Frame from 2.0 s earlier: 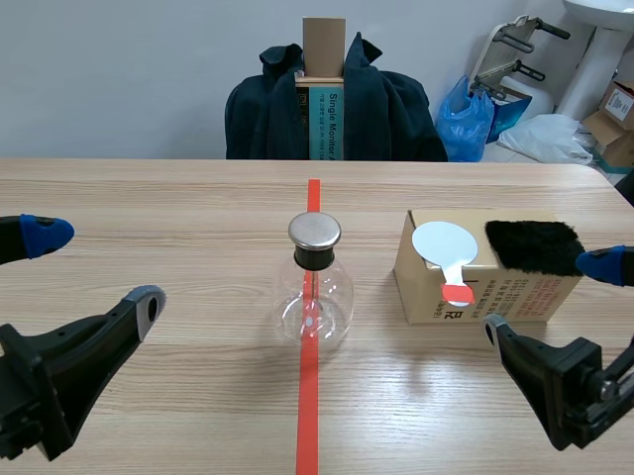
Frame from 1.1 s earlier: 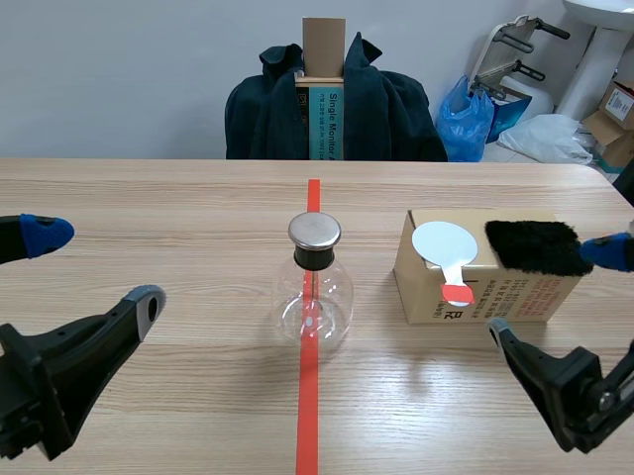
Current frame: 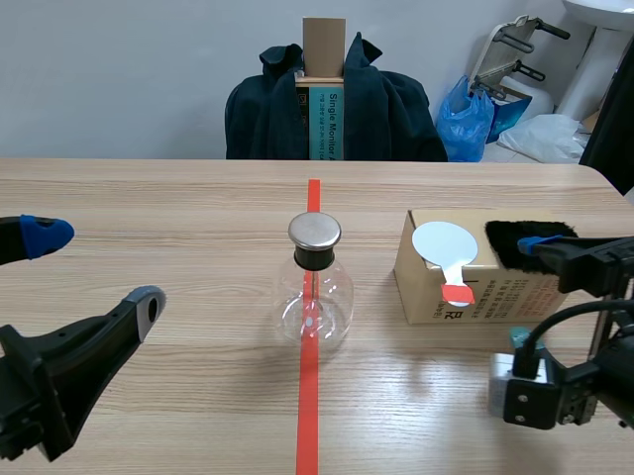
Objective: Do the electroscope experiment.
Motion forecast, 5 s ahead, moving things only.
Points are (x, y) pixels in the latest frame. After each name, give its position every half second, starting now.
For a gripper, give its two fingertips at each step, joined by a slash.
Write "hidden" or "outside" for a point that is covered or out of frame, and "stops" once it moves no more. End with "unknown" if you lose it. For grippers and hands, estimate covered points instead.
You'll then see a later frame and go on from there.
white plastic paddle with red tape: (448, 256) (448, 256) (448, 256) (448, 256) (448, 256) (448, 256) (488, 203) hidden hidden hidden hidden
robot's left gripper: (75, 242)/(156, 298) (75, 242)/(156, 298) (75, 242)/(156, 298) (75, 242)/(156, 298) (75, 242)/(156, 298) (75, 242)/(156, 298) (75, 242)/(156, 298) (91, 269)/(144, 307) (133, 262)/(133, 262) (216, 297)/(216, 297) (247, 311)/(247, 311)
robot's right gripper: (520, 325)/(534, 244) (450, 334)/(463, 260) (451, 341)/(470, 269) (442, 313)/(464, 241) (446, 311)/(468, 242) (456, 280)/(456, 278) (482, 256)/(482, 255) outside outside outside outside

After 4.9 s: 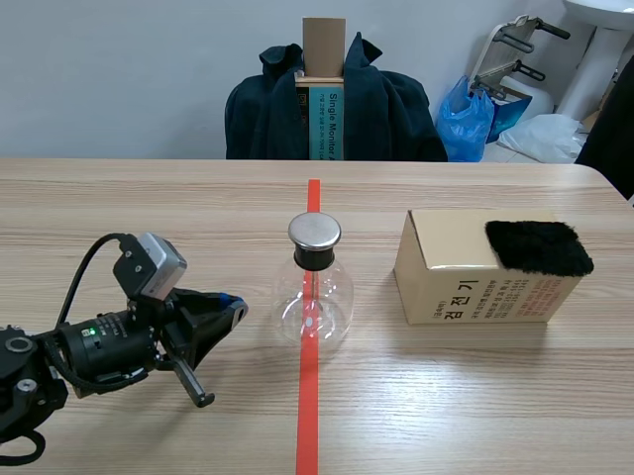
white plastic paddle with red tape: hidden hidden (369, 0) (383, 109) (398, 218) (366, 217) (333, 216) (325, 227) (349, 219) (391, 210) (369, 218)
robot's right gripper: outside outside (410, 23)/(413, 20) (412, 210)/(413, 208) (425, 242)/(425, 241) (393, 235)/(394, 233) (368, 246)/(369, 244) (362, 258)/(363, 257) (375, 250)/(375, 248) (414, 232)/(415, 231) (408, 235)/(409, 233)

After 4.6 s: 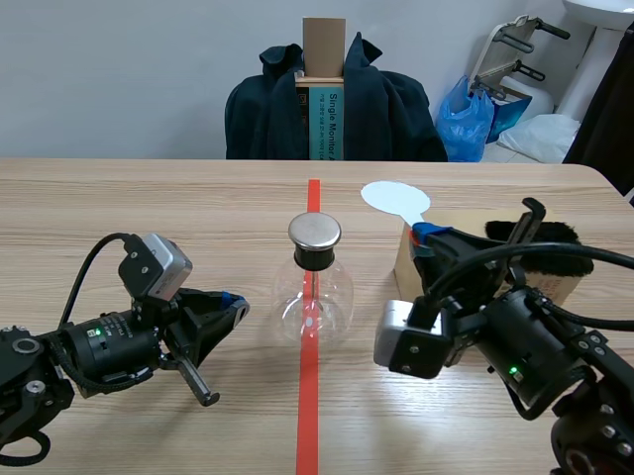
white plastic paddle with red tape: (400, 208) (362, 221) (323, 234) (320, 237) (374, 211) (435, 173) (502, 107) hidden hidden hidden hidden
robot's left gripper: (246, 309)/(246, 309) (246, 309)/(246, 309) (246, 309)/(246, 309) (246, 310)/(246, 310) (246, 310)/(246, 310) (246, 310)/(246, 310) (246, 310)/(246, 310) (240, 312)/(240, 312) (140, 248)/(192, 336) (117, 283)/(169, 381) (118, 284)/(171, 384)
robot's right gripper: (421, 230)/(421, 229) (399, 238)/(399, 237) (361, 263)/(361, 261) (358, 266)/(359, 264) (388, 244)/(388, 242) (452, 206)/(453, 204) (564, 81)/(566, 79) outside outside outside outside

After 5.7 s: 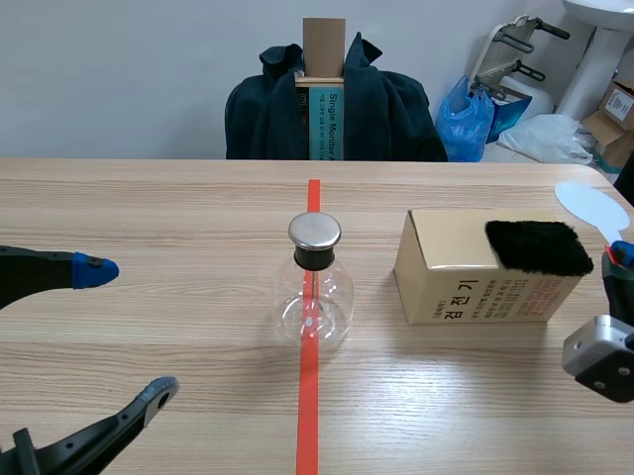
white plastic paddle with red tape: (597, 218) (578, 269) (569, 260) (561, 250) (556, 249) (551, 249) (551, 250) (559, 250) (526, 254) (532, 252) (568, 227)
robot's right gripper: (625, 248)/(627, 247) (597, 303)/(598, 302) (559, 311)/(560, 310) (592, 278)/(593, 277) (557, 284)/(558, 283) (568, 285)/(569, 283) (558, 287)/(558, 285) (591, 276)/(592, 275) (571, 283)/(572, 282) (554, 282)/(555, 281) (574, 277)/(574, 275)

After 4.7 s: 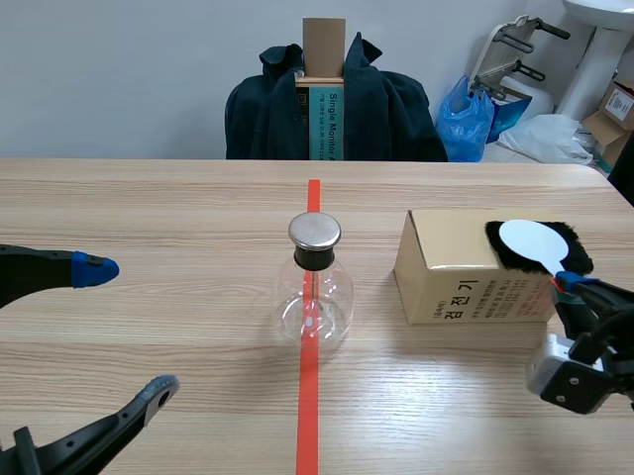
white plastic paddle with red tape: (539, 250) (587, 211) hidden hidden hidden hidden hidden (405, 90) (389, 178) (351, 205) (317, 217)
robot's left gripper: (118, 282)/(171, 382) (118, 282)/(171, 382) (117, 298)/(168, 395) (103, 334)/(108, 341) (203, 308)/(203, 308) (237, 307)/(237, 307) (247, 310)/(247, 310) stops
robot's right gripper: (566, 278)/(567, 277) (588, 262)/(589, 261) outside outside outside outside outside (415, 173)/(416, 171) (407, 217)/(407, 216) (377, 227)/(378, 226) (353, 241)/(353, 240)

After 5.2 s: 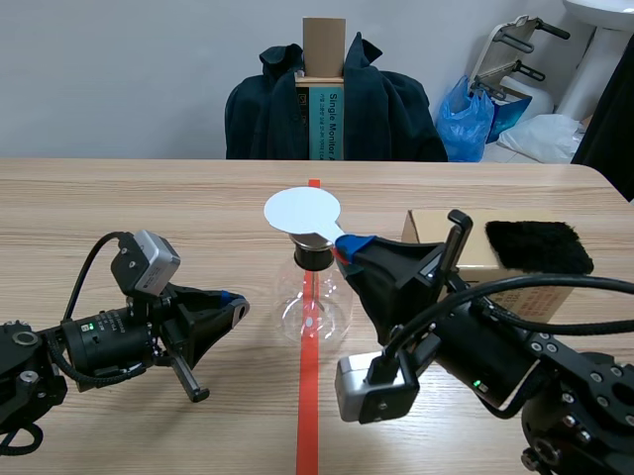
white plastic paddle with red tape: (309, 221) (326, 213) (378, 202) (346, 214) (320, 225) (317, 230) (349, 220) (396, 203) (359, 217) (328, 229) (315, 237)
robot's right gripper: (347, 246)/(348, 245) (358, 242)/(359, 240) (402, 226)/(402, 225) (396, 229)/(396, 228) (353, 255)/(353, 253) (348, 258)/(349, 257) (383, 243)/(383, 241) (418, 229)/(419, 227) (397, 236)/(398, 235) (356, 261)/(356, 260) (352, 265)/(352, 264)

